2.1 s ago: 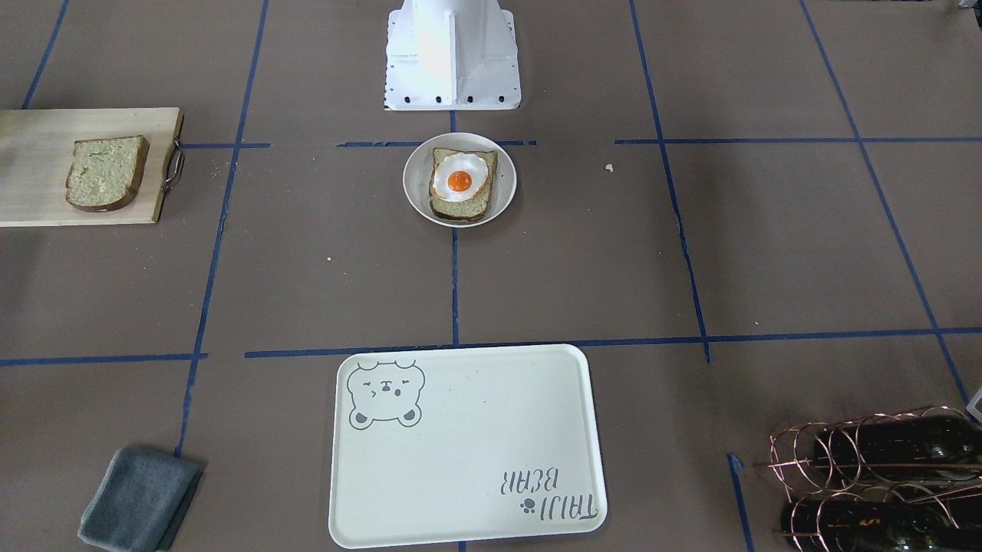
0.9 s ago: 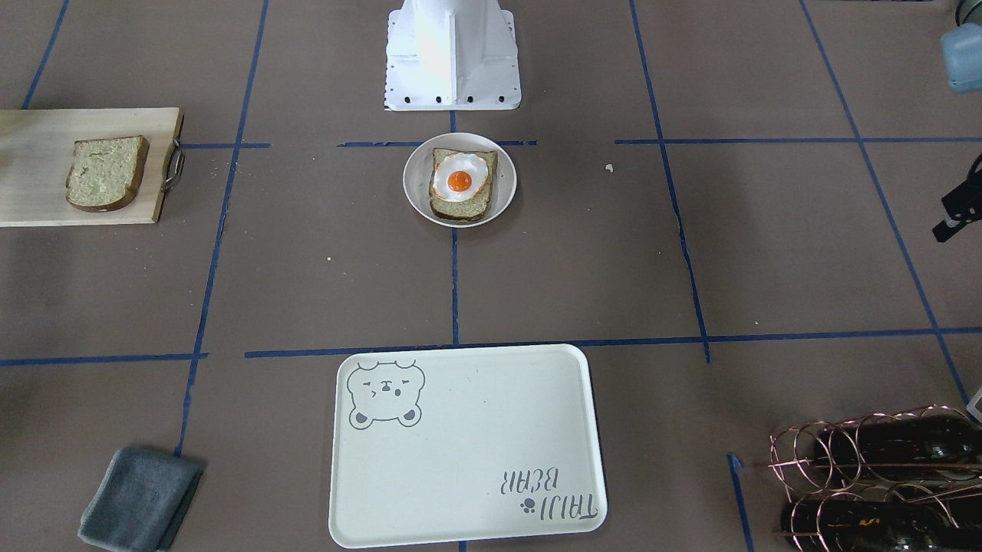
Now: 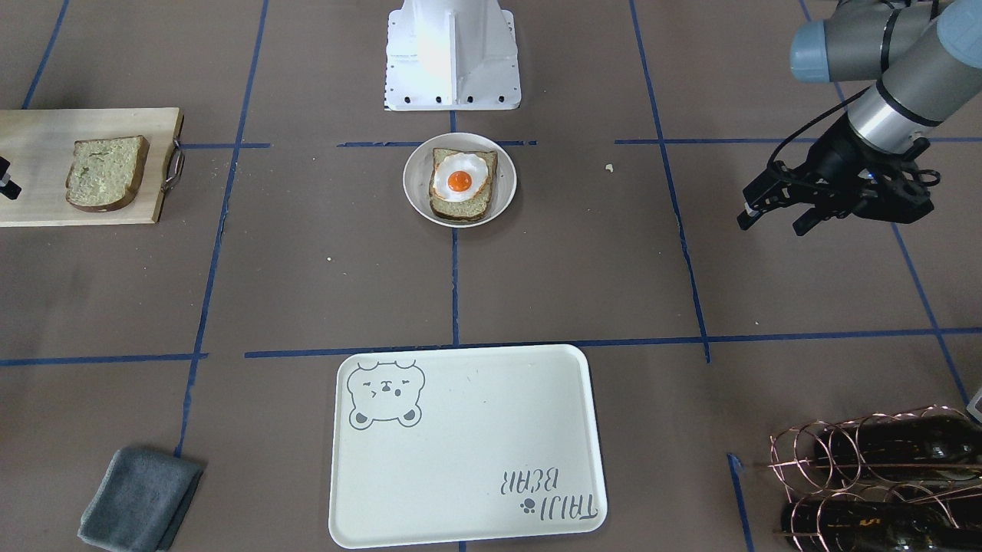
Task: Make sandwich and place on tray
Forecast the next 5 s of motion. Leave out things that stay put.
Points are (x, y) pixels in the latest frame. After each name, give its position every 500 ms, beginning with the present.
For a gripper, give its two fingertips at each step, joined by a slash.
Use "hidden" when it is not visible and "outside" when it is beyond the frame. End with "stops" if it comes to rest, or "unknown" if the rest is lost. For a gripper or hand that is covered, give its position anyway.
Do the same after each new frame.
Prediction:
plain bread slice: (106, 172) (106, 172) (106, 172) (106, 172) (107, 171) (108, 170) (110, 169) (125, 170) (146, 171) (226, 175) (385, 184)
robot's left gripper: (793, 232)/(742, 226) (757, 221)/(709, 215) (754, 220)/(706, 214) (754, 220)/(706, 214) (755, 220)/(706, 214) (755, 220)/(706, 214) (755, 221)/(707, 216) (755, 222)/(706, 217) (754, 223)/(706, 218) (755, 225)/(706, 220) (755, 230)/(707, 226)
robot's right gripper: (16, 196)/outside (70, 174)/(21, 178) (92, 171)/(50, 174) (87, 170)/(62, 172) (91, 168)/(67, 170) (89, 169)/(69, 170) (85, 170)/(79, 171) (93, 165)/(88, 166) (88, 153)/(85, 154) (204, 185)/(201, 187) (354, 183)/(350, 184)

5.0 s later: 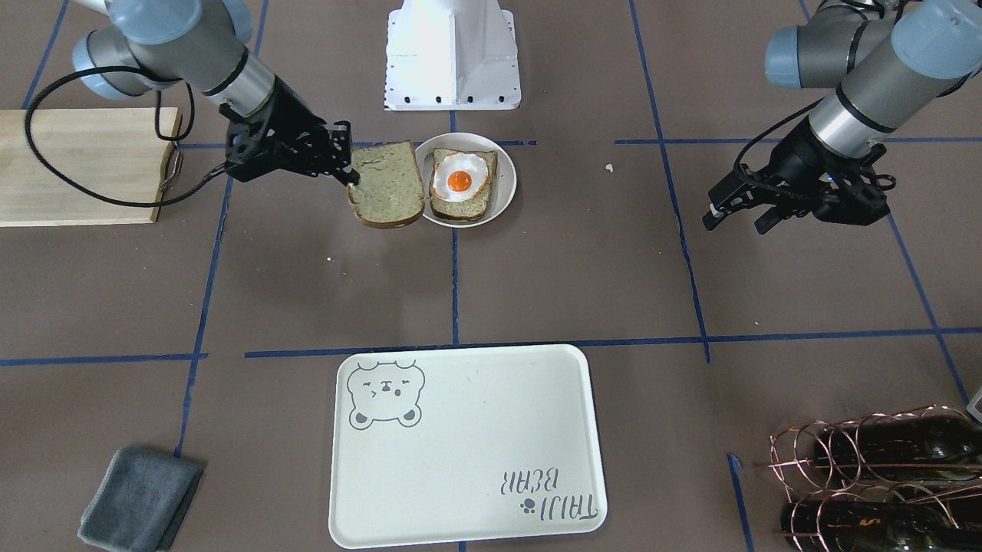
plain bread slice: (385, 184) (418, 181) (451, 177) (460, 176) (460, 176) (460, 176) (460, 176) (460, 177) (460, 178) (454, 178) (445, 179)
robot's left gripper: (755, 230)/(707, 226) (756, 234)/(709, 230) (756, 234)/(709, 230) (738, 235)/(689, 230) (648, 222)/(600, 217) (569, 193)/(530, 191) (533, 189)/(509, 187) (519, 185)/(501, 184) (510, 180)/(496, 179) (503, 177)/(498, 177) (498, 176)/(494, 176)
robot's right gripper: (354, 183)/(350, 184) (428, 167)/(425, 168) (436, 169)/(431, 170) (442, 169)/(404, 178) (385, 191)/(331, 195) (309, 209)/(246, 215) (278, 210)/(213, 217) (267, 210)/(201, 217) (263, 212)/(197, 218) stops

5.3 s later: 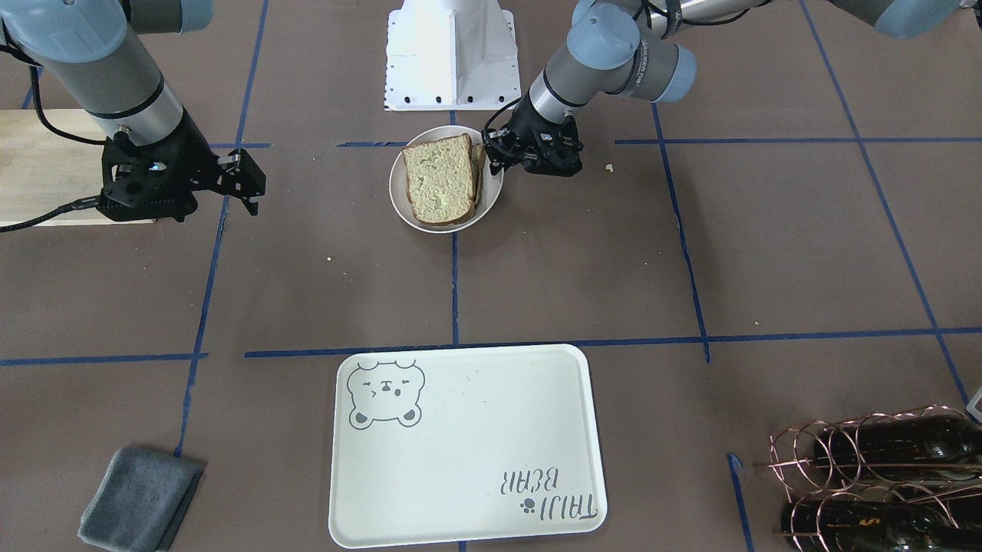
plain bread slice: (440, 179) (445, 222) (450, 264) (464, 336) (478, 407) (481, 430) stops
white round plate: (447, 179) (446, 220) (445, 261) (458, 335) (470, 408) (474, 433) stops
bread slice with fried egg: (447, 184) (448, 225) (450, 267) (460, 337) (471, 408) (474, 431) stops
robot's left gripper: (494, 172)/(491, 172) (497, 177)/(494, 177) (491, 228)/(489, 229) (494, 325)/(493, 327) (493, 372)/(491, 374) (494, 377)/(492, 381) (504, 360)/(485, 383) (553, 302)/(515, 320) (606, 272)/(555, 281) (707, 277)/(647, 280) (860, 274)/(789, 271)
robot's right gripper: (252, 210)/(186, 217) (211, 208)/(142, 216) (150, 212)/(78, 221) (137, 215)/(64, 224) (137, 215)/(64, 224) (138, 216)/(65, 225) (138, 216)/(65, 224) (125, 215)/(52, 224) (39, 213)/outside outside outside

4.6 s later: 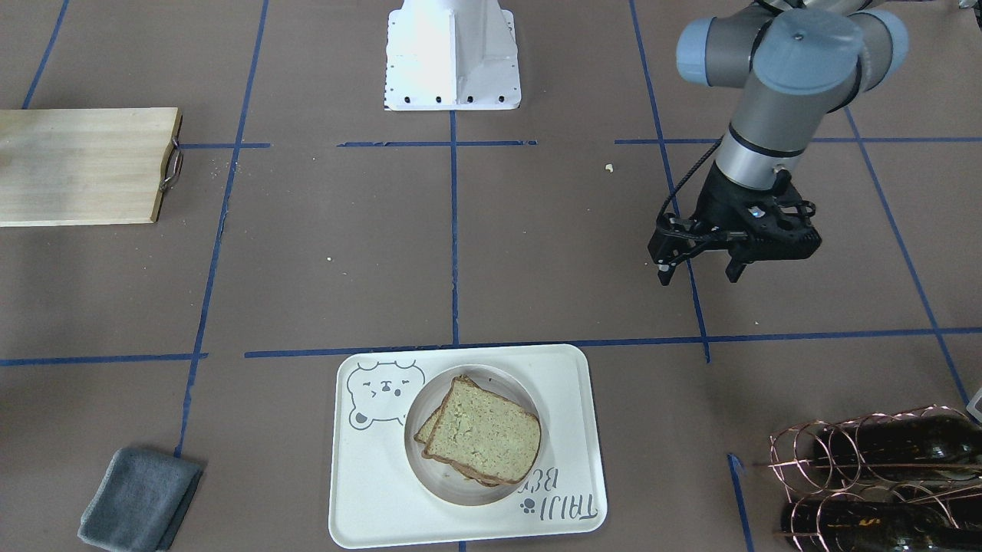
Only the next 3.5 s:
robot's left gripper: (725, 279)/(663, 281) (884, 270)/(814, 266) outside/(961, 231) outside outside stops

